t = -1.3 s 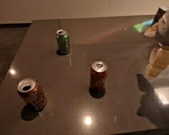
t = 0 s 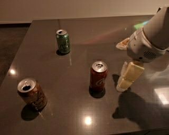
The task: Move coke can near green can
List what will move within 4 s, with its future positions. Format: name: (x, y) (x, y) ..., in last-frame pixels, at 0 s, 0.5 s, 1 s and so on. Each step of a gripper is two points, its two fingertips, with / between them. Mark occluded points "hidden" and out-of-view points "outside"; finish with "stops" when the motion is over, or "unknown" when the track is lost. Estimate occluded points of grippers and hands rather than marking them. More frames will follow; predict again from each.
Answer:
red Coke can: (98, 77) (98, 77) (98, 77) (98, 77) (99, 73) (95, 60) (87, 46) (80, 45) (77, 44)
robot gripper: (119, 90)/(117, 46) (109, 93)/(106, 50) (102, 94)/(100, 53) (98, 85)/(97, 60) (97, 77)/(97, 59) (92, 63)/(93, 47) (83, 47)/(86, 35) (76, 45)/(79, 33) (72, 45)/(76, 33)

